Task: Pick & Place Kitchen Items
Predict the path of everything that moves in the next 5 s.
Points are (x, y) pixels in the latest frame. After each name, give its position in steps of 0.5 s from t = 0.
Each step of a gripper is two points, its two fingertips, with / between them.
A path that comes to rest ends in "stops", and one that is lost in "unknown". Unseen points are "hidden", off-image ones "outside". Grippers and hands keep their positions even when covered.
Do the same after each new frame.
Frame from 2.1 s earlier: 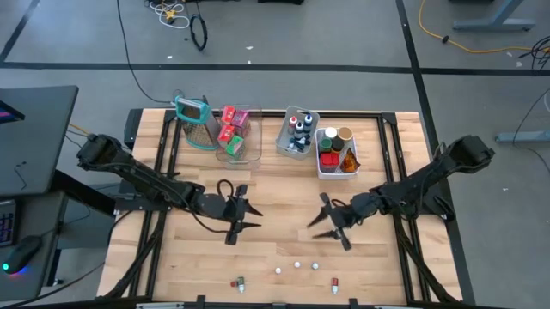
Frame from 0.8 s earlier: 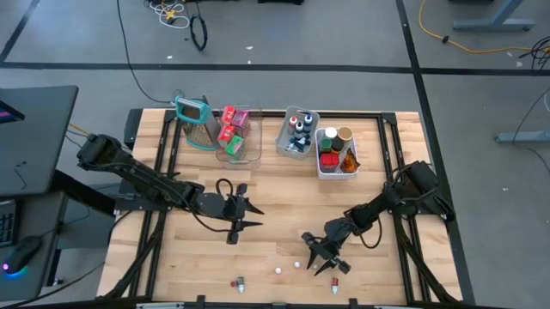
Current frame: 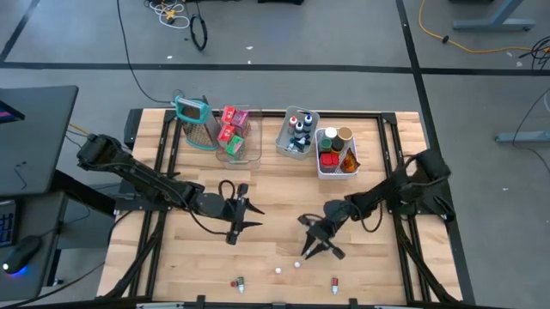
small white-capped bottle: (305, 256) (300, 204) (295, 145) (292, 144) stops
robot's left gripper: (264, 213)/(262, 223) (265, 214)/(262, 223) (266, 206)/(265, 216) (267, 202)/(266, 212) (267, 202)/(266, 212) (263, 228)/(259, 238) (265, 223)/(261, 233) (267, 213)/(265, 223) (259, 192)/(259, 201) (260, 191)/(259, 200) (259, 179)/(260, 188)
robot's right gripper: (305, 260)/(302, 257) (298, 209)/(297, 204) (297, 145)/(299, 142) (293, 141)/(295, 138) (292, 136)/(295, 132) (292, 140)/(298, 133) (283, 159)/(286, 148) (316, 231)/(308, 224) (313, 236)/(307, 229) (311, 239)/(305, 231) (331, 273)/(321, 261)

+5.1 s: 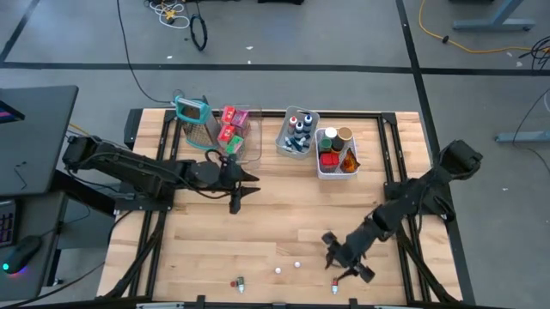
small red bottle with white cap: (335, 285) (335, 285) (328, 280) (314, 249) (303, 190) (294, 143) stops
robot's right gripper: (336, 279)/(325, 268) (337, 291)/(327, 281) (332, 289)/(326, 284) (310, 254)/(308, 249) (293, 168)/(294, 162) (295, 138)/(298, 134) (290, 138)/(295, 128) (283, 168)/(284, 156) (292, 213)/(290, 201) (299, 251)/(294, 237) (295, 272)/(288, 259)

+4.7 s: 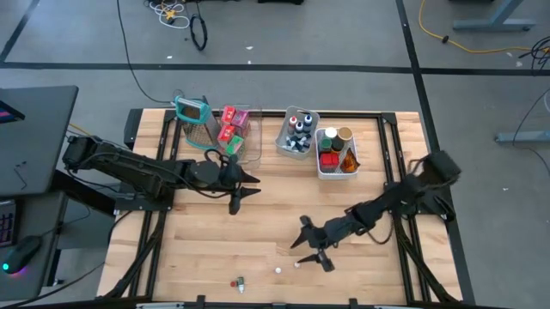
small white-capped bottle: (297, 264) (297, 264) (295, 223) (292, 181) (290, 140) (290, 141) hidden (292, 142) stops
robot's left gripper: (260, 181)/(261, 190) (260, 187)/(260, 196) (260, 187)/(260, 196) (260, 186)/(260, 195) (260, 186)/(260, 195) (260, 186)/(260, 195) (260, 190)/(259, 199) (259, 196)/(258, 205) (259, 199)/(257, 209) (259, 201)/(256, 210) (257, 206)/(254, 215)
robot's right gripper: (298, 263)/(292, 248) (294, 274)/(288, 263) (289, 267)/(287, 262) (278, 184)/(279, 180) (292, 127)/(294, 124) (290, 135)/(293, 129) (270, 164)/(270, 152) (272, 222)/(269, 210) (283, 259)/(278, 247) (265, 284)/(261, 273) (267, 276)/(265, 266)

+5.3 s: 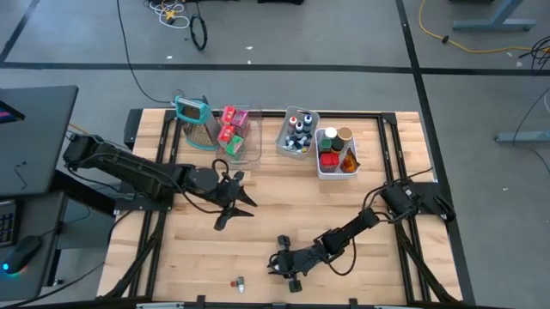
small white-capped bottle: (290, 144) (290, 144) (290, 144) hidden hidden hidden (290, 143) (290, 143) (288, 142) (286, 141) (277, 141)
small red bottle with white cap: (297, 146) (297, 146) (297, 146) hidden hidden hidden (297, 146) (297, 146) (294, 145) (292, 144) (282, 144)
small white-capped bottle: (292, 142) (292, 142) (292, 142) hidden hidden hidden (292, 142) (292, 142) (290, 140) (288, 140) (279, 139)
white basket of spice jars: (337, 154) (337, 154) (337, 154) (337, 154) (337, 154) (343, 151) (357, 145) (362, 144) stops
robot's right gripper: (269, 273)/(267, 267) (262, 260)/(262, 254) (265, 193)/(266, 188) (282, 131)/(283, 131) (281, 146)/(283, 141) (300, 169)/(303, 162) (324, 150)/(328, 145) (315, 150)/(320, 145) (312, 141)/(318, 139) (310, 143)/(315, 141) (300, 148)/(306, 146)

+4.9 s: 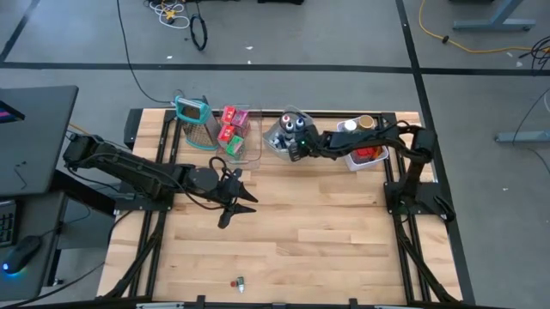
robot's left gripper: (258, 202)/(256, 211) (258, 202)/(256, 211) (258, 202)/(256, 211) (258, 202)/(256, 211) (258, 202)/(256, 211) (258, 202)/(256, 211) (258, 202)/(256, 211) (258, 202)/(256, 211) (250, 228)/(244, 237) (232, 275)/(223, 282) (239, 295)/(230, 301)
robot's right gripper: (300, 147)/(305, 145) (306, 144)/(312, 142) (312, 143)/(318, 142) (310, 147)/(316, 145) (310, 140)/(314, 139) (286, 129)/(290, 127) (282, 137)/(286, 135) (275, 137)/(281, 132) (254, 159)/(255, 149) (254, 205)/(251, 195) (256, 224)/(253, 214)

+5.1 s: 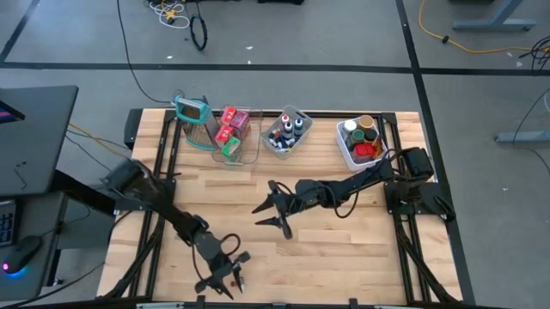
small red-capped bottle: (234, 283) (234, 283) (234, 283) (234, 283) hidden (242, 270) (267, 236) hidden hidden hidden hidden
small dark green bottle with white cap: (241, 284) (241, 284) (241, 284) (240, 284) (237, 282) (243, 275) (259, 257) stops
robot's left gripper: (241, 294)/(232, 300) (242, 293)/(233, 299) (242, 289)/(234, 296) (247, 283)/(241, 291) (239, 282)/(235, 288) (246, 275)/(244, 279) (273, 240)/(272, 244) (300, 162)/(301, 166) (281, 127)/(284, 130) (285, 131)/(288, 135) (288, 132)/(293, 138)
robot's right gripper: (255, 224)/(252, 213) (256, 223)/(253, 213) (256, 223)/(253, 213) (256, 223)/(253, 213) (256, 223)/(253, 213) (254, 208)/(253, 197) (302, 168)/(308, 159) (336, 157)/(343, 150) stops

